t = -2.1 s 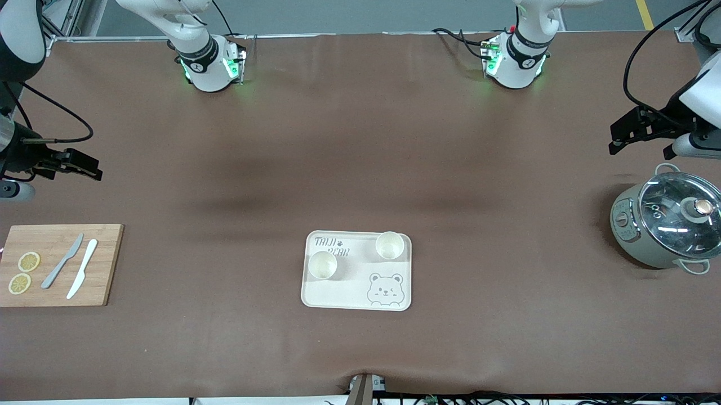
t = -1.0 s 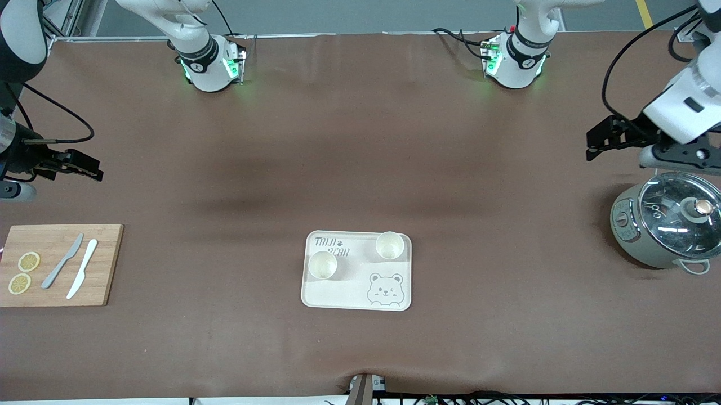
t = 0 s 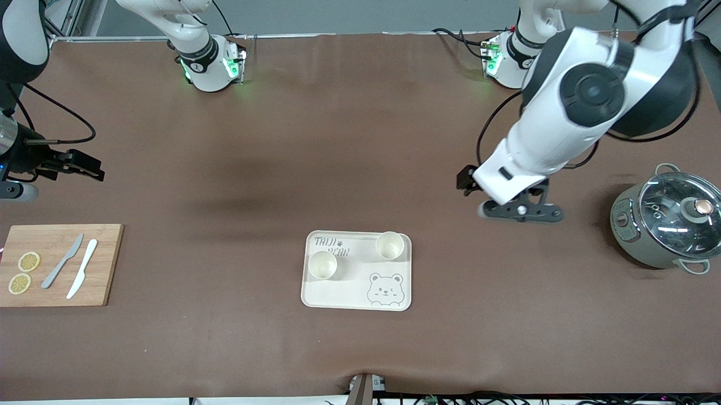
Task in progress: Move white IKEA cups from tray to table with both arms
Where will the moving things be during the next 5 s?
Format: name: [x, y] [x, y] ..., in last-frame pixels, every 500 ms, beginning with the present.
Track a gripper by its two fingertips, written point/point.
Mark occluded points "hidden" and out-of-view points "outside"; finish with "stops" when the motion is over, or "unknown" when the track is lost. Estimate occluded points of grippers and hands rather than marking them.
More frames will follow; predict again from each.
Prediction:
robot's left gripper: [468, 191]/[511, 195] [435, 208]/[476, 211] [413, 216]/[451, 219] [394, 223]/[430, 226] [390, 237]/[424, 241] [390, 246]/[422, 251] [390, 246]/[421, 252] [394, 246]/[425, 251] [394, 246]/[424, 251] [402, 249]/[413, 250] [404, 249]/[405, 250]

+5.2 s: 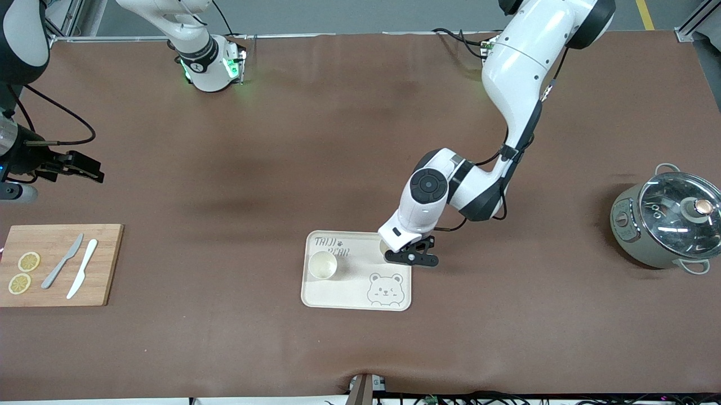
white cup: [392, 244] [394, 246] [411, 242] [442, 233] [478, 225] [514, 223] [551, 220] [560, 218] [561, 211] [559, 205] [554, 201]
robot's left gripper: [404, 249]/[405, 250] [405, 251]/[406, 251] [421, 248]/[422, 248] [457, 234]/[458, 234] [504, 228]/[505, 228] [542, 231]/[543, 231] [574, 225]/[575, 225] [576, 223]/[577, 224] [577, 215]/[578, 216] [573, 208]/[574, 208] [568, 205]/[570, 205]
robot's right gripper: [58, 178]/[101, 179] [58, 178]/[101, 179] [58, 178]/[101, 179] [67, 181]/[109, 182] [156, 194]/[193, 202] [243, 224]/[276, 233] [271, 240]/[302, 250] [278, 252]/[309, 261] [289, 256]/[318, 264] [290, 256]/[319, 264] [295, 255]/[324, 262]

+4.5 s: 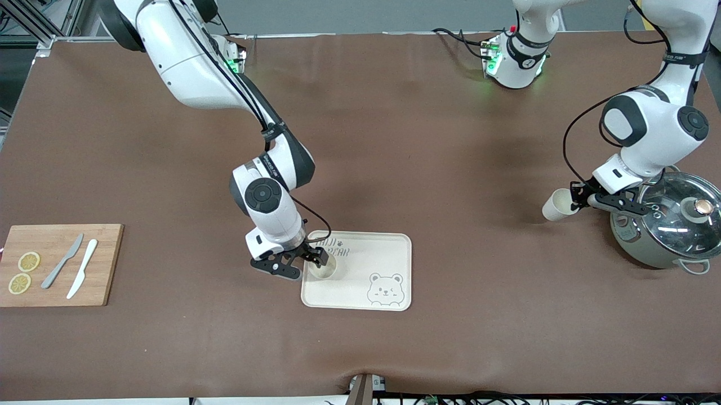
white cup: [322, 264] [322, 264] [321, 263] [320, 263] [317, 260] [293, 252] [233, 237] [172, 222] [159, 223] [166, 229] [174, 233]
robot's left gripper: [574, 209]/[575, 209] [569, 205]/[570, 205] [565, 204]/[566, 204] [564, 203]/[565, 204] [562, 202]/[563, 203] [561, 202]/[563, 203] [554, 201]/[566, 205] [550, 201]/[567, 206] [551, 203]/[569, 208] [554, 203]/[572, 208] [557, 194]/[575, 201]
robot's right gripper: [290, 256]/[319, 264] [295, 255]/[324, 263] [304, 259]/[317, 262] [311, 261]/[312, 262] [311, 263]/[312, 263] [292, 248]/[293, 249] [224, 238]/[225, 238] [160, 224]/[162, 224] [146, 227]/[147, 227] [155, 232]/[157, 232] [165, 239]/[166, 239]

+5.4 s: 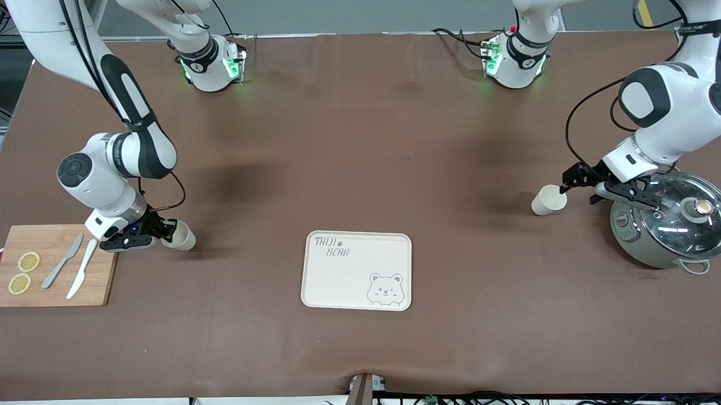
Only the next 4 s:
robot's left gripper: [562, 192]/[590, 201] [576, 194]/[611, 202] [565, 193]/[603, 199] [566, 186]/[608, 190] [585, 168]/[630, 173] [587, 158]/[633, 162] [595, 145]/[642, 149] [598, 140]/[645, 143] [591, 142]/[637, 145]
robot's right gripper: [168, 240]/[170, 239] [173, 242]/[174, 242] [166, 243]/[181, 241] [154, 243]/[184, 238] [126, 224]/[159, 219] [82, 166]/[119, 162] [67, 147]/[108, 145] stops

